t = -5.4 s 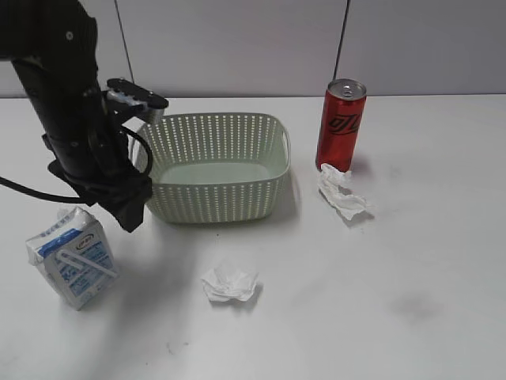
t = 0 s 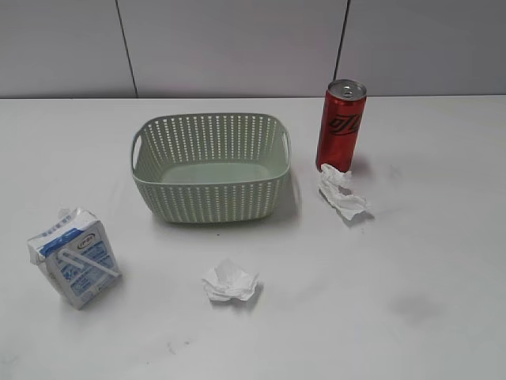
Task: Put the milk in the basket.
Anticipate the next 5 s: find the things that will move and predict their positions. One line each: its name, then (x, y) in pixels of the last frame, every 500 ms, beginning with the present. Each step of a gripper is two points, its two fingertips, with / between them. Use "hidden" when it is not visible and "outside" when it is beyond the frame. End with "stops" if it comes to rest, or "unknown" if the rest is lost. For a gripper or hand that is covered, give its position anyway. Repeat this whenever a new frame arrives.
blue and white milk carton: (74, 258) (74, 258) (74, 258) (74, 258) (74, 258) (74, 258) (74, 258) (74, 258) (74, 258) (75, 249) (81, 203)
robot's left gripper: outside outside outside outside outside outside/(17, 217) (24, 204)/(63, 240) (58, 225)/(92, 257) (71, 244)/(99, 271) (76, 253)/(92, 269) (70, 218)/(87, 233)

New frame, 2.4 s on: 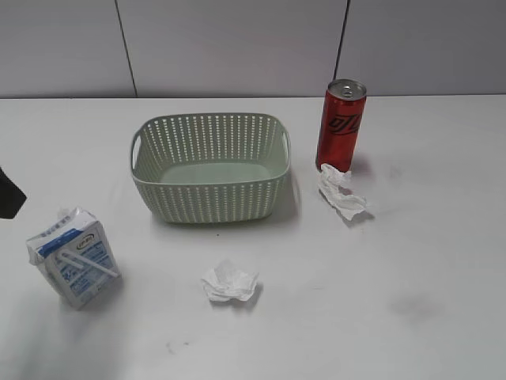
blue and white milk carton: (74, 258) (74, 258) (74, 258) (74, 258) (75, 254) (80, 208) (103, 114) (137, 92) (162, 132) (178, 156) (185, 157)
robot's left gripper: outside/(11, 214) (18, 203)/(57, 239) (54, 222)/(89, 255) (70, 243)/(99, 271) (76, 253)/(92, 269) (64, 235)/(81, 251) (111, 78)/(132, 90) (135, 71)/(155, 82) (163, 137)/(181, 146) (178, 152)/(200, 163) (177, 133)/(209, 148)

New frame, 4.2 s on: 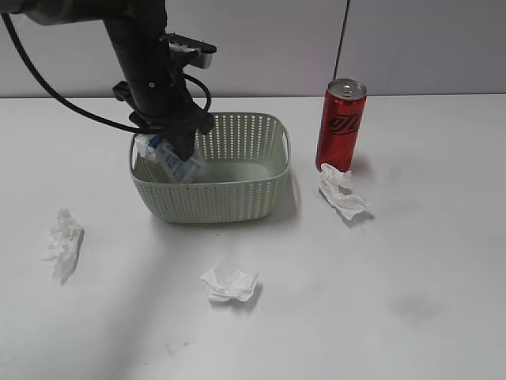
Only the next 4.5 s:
blue and white milk carton: (171, 154) (184, 157) stops
robot's left gripper: (171, 148)/(188, 157) (176, 149)/(207, 164) (173, 106)/(208, 121) (94, 17)/(139, 30) outside/(5, 86) outside outside stops

